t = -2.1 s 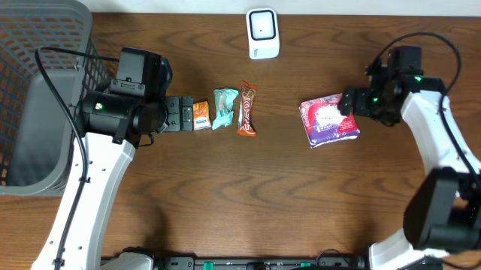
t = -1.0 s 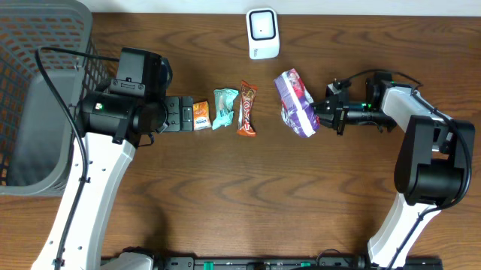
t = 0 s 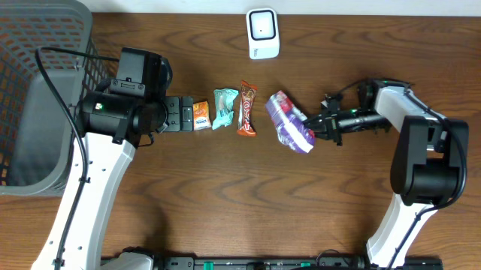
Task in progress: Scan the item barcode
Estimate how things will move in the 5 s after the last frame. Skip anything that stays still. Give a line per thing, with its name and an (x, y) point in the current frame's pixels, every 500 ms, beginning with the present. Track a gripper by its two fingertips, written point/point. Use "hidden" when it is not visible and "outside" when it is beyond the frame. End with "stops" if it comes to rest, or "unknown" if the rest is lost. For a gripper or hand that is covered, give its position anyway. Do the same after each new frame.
pink and purple packet: (290, 121) (291, 106) (292, 90) (269, 44) (267, 18) (308, 32) (357, 55) (406, 79) (420, 85) stops
robot's right gripper: (298, 129)/(298, 130) (313, 124)/(313, 124) (305, 89)/(305, 90) (275, 40)/(276, 40) (282, 8)/(282, 8) (284, 22)/(285, 22) (377, 26)/(377, 26) (432, 76)/(434, 77) (416, 61)/(455, 66) (362, 43)/(395, 43) (302, 78)/(318, 76)

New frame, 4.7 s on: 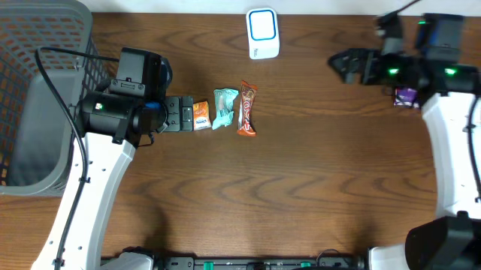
red-orange candy bar: (247, 109) (247, 109) (247, 109) (247, 109) (247, 109) (247, 109) (248, 109) (254, 93) (264, 51) (259, 52) (277, 24)
robot's right gripper: (327, 62)/(354, 62) (282, 88)/(299, 86) (253, 110)/(268, 112) (244, 110)/(264, 112) (243, 117)/(264, 119) (237, 116)/(257, 117) (243, 122)/(248, 122) (254, 114)/(254, 114) (266, 72)/(266, 72) (260, 67)/(260, 67) (274, 38)/(274, 38)

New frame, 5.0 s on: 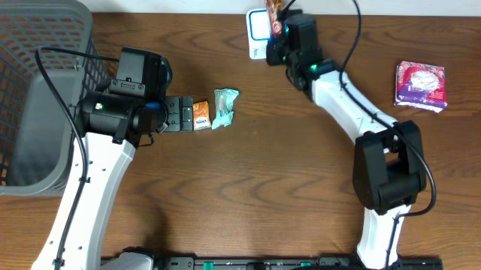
pink and purple packet: (421, 86) (421, 86) (421, 86) (421, 86) (421, 86) (428, 89) (443, 96) stops
red-orange candy bar: (277, 24) (271, 24) (312, 40) (352, 56) (388, 67) (396, 86) (409, 92) stops
robot's right gripper: (274, 38)/(274, 38) (269, 38)/(269, 38) (279, 45)/(279, 45) (352, 69)/(352, 69) (387, 81)/(387, 81) (397, 99)/(397, 99) (405, 105)/(414, 106) (391, 68)/(422, 76) (315, 77)/(344, 84) (257, 90)/(286, 92) (232, 97)/(260, 102)

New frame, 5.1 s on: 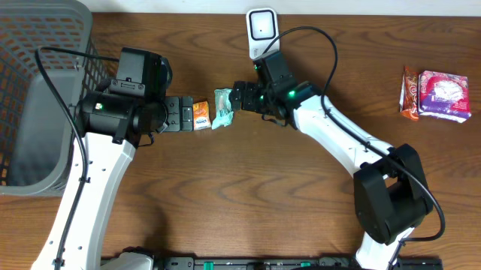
teal snack packet: (224, 108) (224, 107) (224, 106) (225, 106) (232, 112) (261, 134) (270, 142) (273, 147) (276, 151) stops
robot's right gripper: (230, 97)/(258, 102) (225, 117)/(253, 121) (216, 107)/(242, 112) (215, 104)/(236, 109) (226, 114)/(228, 114) (264, 136)/(264, 136) (275, 152)/(283, 154) (282, 140)/(294, 141) (270, 141)/(284, 141) stops

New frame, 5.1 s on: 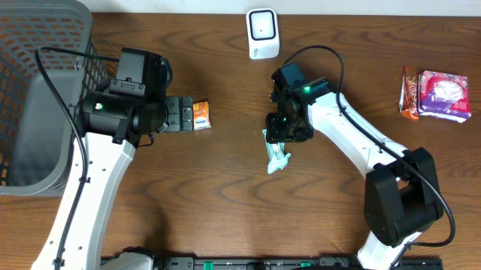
teal snack packet: (276, 151) (276, 151) (276, 151) (276, 151) (276, 151) (276, 151) (276, 151) (278, 150) (283, 149) (284, 149) (277, 119)
robot's right gripper: (267, 139)/(283, 138) (266, 138)/(282, 137) (265, 139)/(283, 138) (265, 139)/(283, 138) (266, 139)/(283, 138) (272, 141)/(285, 140) (272, 144)/(284, 143) (271, 152)/(280, 151) (281, 149)/(287, 149) (282, 149)/(286, 148) (277, 143)/(277, 143)

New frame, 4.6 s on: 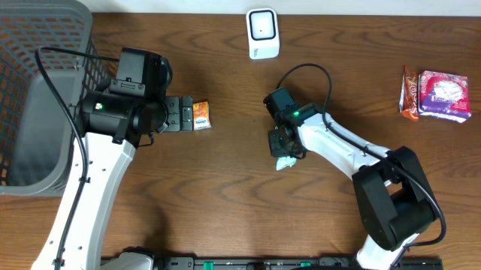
teal snack packet: (284, 149) (276, 112) (269, 67) (269, 24) (269, 20) (305, 30) (358, 55) (405, 85) (403, 89) (402, 94) (401, 96)
robot's right gripper: (283, 148)/(284, 148) (274, 131)/(275, 131) (263, 67)/(263, 67) (268, 19)/(269, 19) (265, 29)/(266, 29) (287, 31)/(287, 31) (379, 61)/(380, 61) (403, 90)/(404, 90) (401, 90)/(402, 90) (398, 95)/(408, 94) (392, 77)/(416, 78)

